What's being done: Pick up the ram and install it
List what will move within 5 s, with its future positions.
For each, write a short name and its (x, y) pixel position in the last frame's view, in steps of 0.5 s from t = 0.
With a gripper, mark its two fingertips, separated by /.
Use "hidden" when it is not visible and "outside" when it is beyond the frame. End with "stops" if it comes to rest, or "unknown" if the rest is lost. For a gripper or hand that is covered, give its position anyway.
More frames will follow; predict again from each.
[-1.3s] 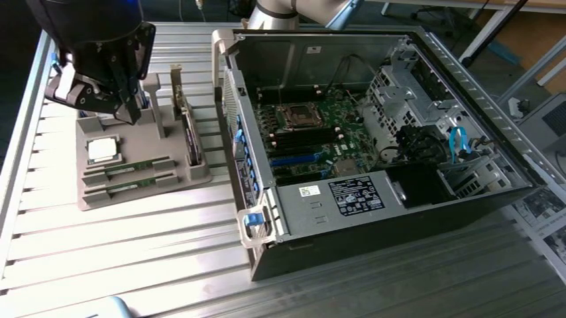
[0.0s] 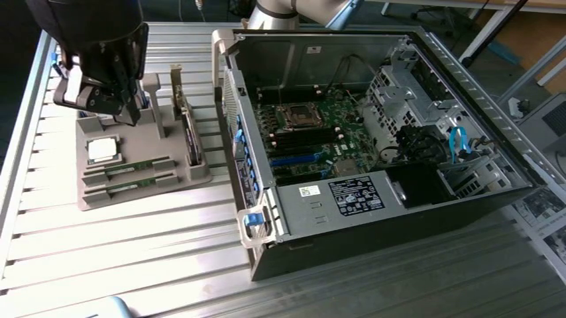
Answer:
gripper: (128, 118)/(128, 119) (128, 119)/(128, 119) (128, 119)/(128, 120) (128, 120)/(128, 120) (128, 120)/(128, 120) (128, 120)/(128, 120) (128, 120)/(128, 120) (129, 115)/(126, 126) (130, 112)/(125, 129) stops

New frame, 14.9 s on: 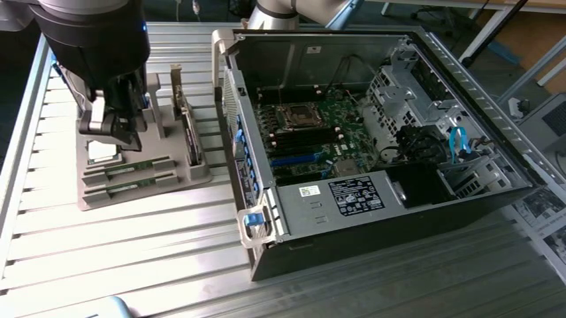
gripper: (136, 130)/(132, 147) (137, 131)/(132, 148) (137, 132)/(132, 149) (138, 134)/(133, 150) (138, 135)/(133, 151) (138, 136)/(134, 152) (139, 137)/(134, 153) stops

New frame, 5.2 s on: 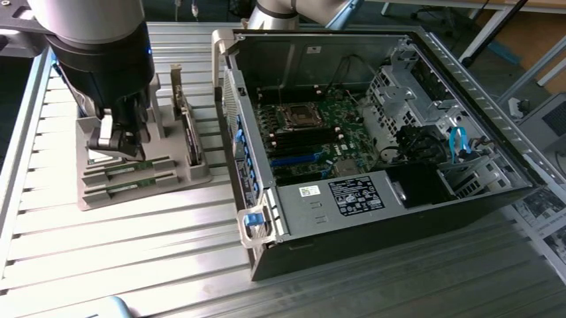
gripper: (140, 141)/(136, 158) (140, 142)/(136, 159) (141, 144)/(136, 160) (141, 145)/(137, 161) (142, 146)/(137, 162) (142, 147)/(138, 164) (142, 149)/(138, 165) stops

